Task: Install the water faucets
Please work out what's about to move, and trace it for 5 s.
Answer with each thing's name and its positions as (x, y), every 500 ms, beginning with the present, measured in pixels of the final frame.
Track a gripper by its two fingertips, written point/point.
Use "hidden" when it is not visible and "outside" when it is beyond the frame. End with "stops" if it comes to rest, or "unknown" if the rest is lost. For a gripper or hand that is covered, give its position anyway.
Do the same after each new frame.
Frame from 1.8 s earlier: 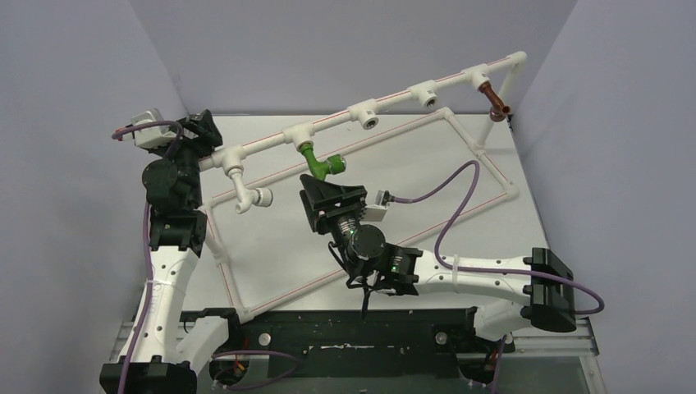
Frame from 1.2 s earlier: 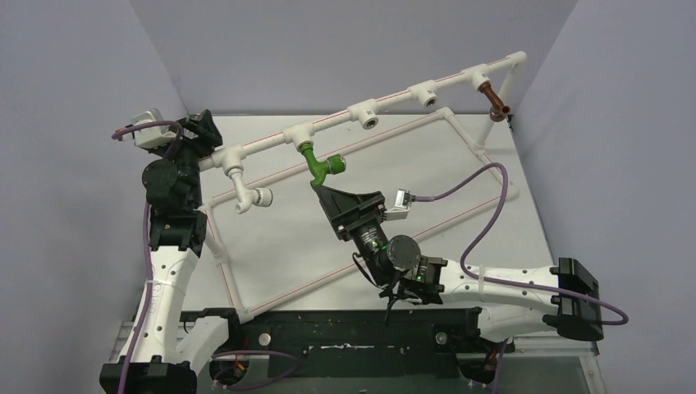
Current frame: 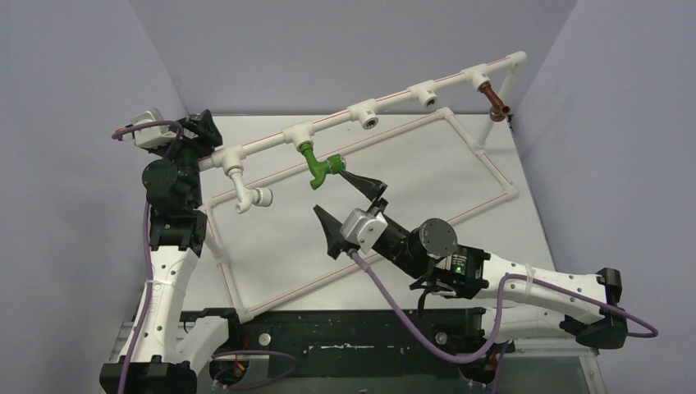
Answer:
green faucet: (321, 167) (321, 167) (321, 167) (320, 167) (319, 167) (315, 168) (309, 170) stops
robot's right gripper: (315, 205)/(337, 170) (315, 203)/(319, 176) (314, 186)/(312, 168) (312, 167)/(312, 160) (310, 165)/(314, 158) (306, 165)/(317, 161) (308, 163)/(318, 164) (310, 162)/(314, 167) (311, 161)/(310, 168) (310, 161)/(307, 173) (306, 166)/(302, 187)

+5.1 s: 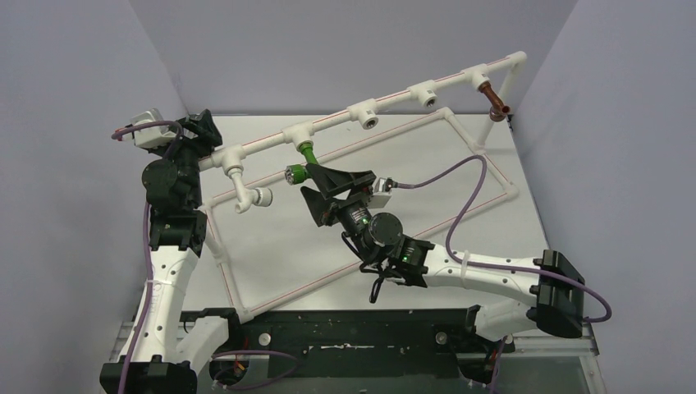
robot's right gripper: (307, 166)/(303, 187) (311, 179)/(315, 188) (307, 195)/(325, 172) (318, 214)/(338, 170) (318, 207)/(332, 173) (311, 194)/(318, 170) (308, 178)/(313, 162) (306, 168)/(309, 163) (309, 163)/(319, 159) (315, 163)/(322, 165) (319, 166)/(320, 171)

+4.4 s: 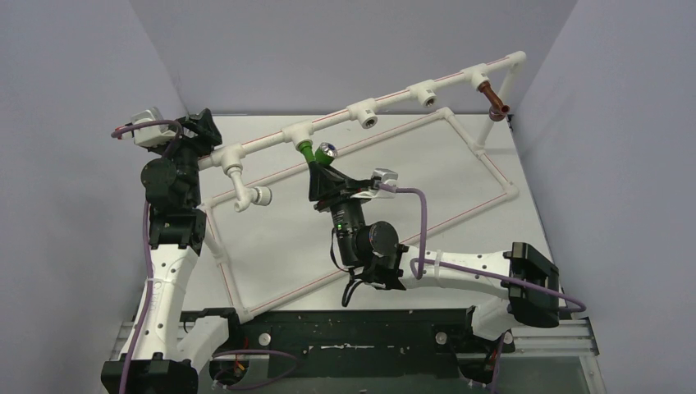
robot's right gripper: (315, 162)/(323, 162) (319, 165)/(321, 170) (319, 166)/(318, 172) (317, 171)/(316, 189) (309, 181)/(324, 186) (298, 189)/(325, 168) (306, 200)/(324, 167) (308, 197)/(311, 172) (309, 180)/(310, 165) (310, 168)/(312, 162) (309, 166)/(317, 161)

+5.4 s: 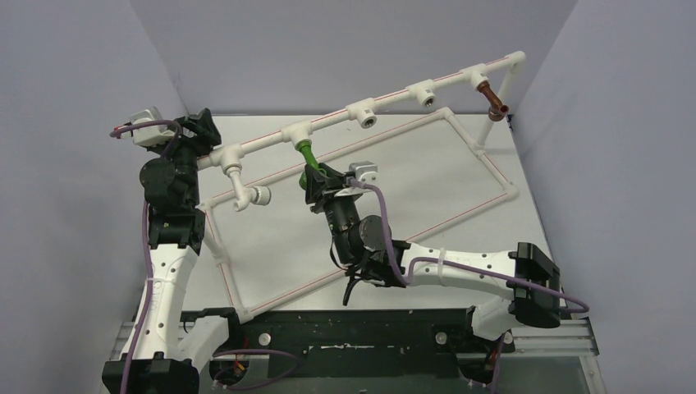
robot's right gripper: (310, 164)/(320, 162) (313, 165)/(318, 168) (313, 165)/(314, 171) (313, 164)/(312, 175) (316, 162)/(319, 182) (325, 173)/(350, 176) (327, 193)/(358, 164) (326, 198)/(341, 163) (313, 188)/(311, 167) (307, 177)/(306, 161) (309, 168)/(310, 161)

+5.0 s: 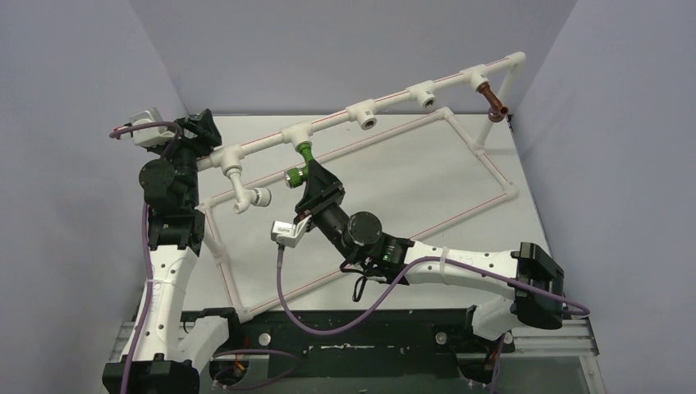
robot's left gripper: (181, 119)/(207, 110) (180, 119)/(206, 110) (175, 120)/(201, 110) (176, 120)/(202, 110) (177, 120)/(203, 110) (179, 122)/(205, 111) (179, 116)/(206, 106) (189, 89)/(218, 85) (226, 96)/(253, 109) (242, 147)/(263, 179) (243, 184)/(261, 222)
robot's right gripper: (309, 168)/(310, 161) (304, 172)/(312, 161) (302, 173)/(315, 162) (297, 184)/(322, 154) (316, 187)/(345, 147) (362, 192)/(400, 158) (390, 193)/(430, 172) (429, 184)/(467, 179) (455, 208)/(489, 214) (450, 207)/(483, 210) (451, 200)/(484, 202)

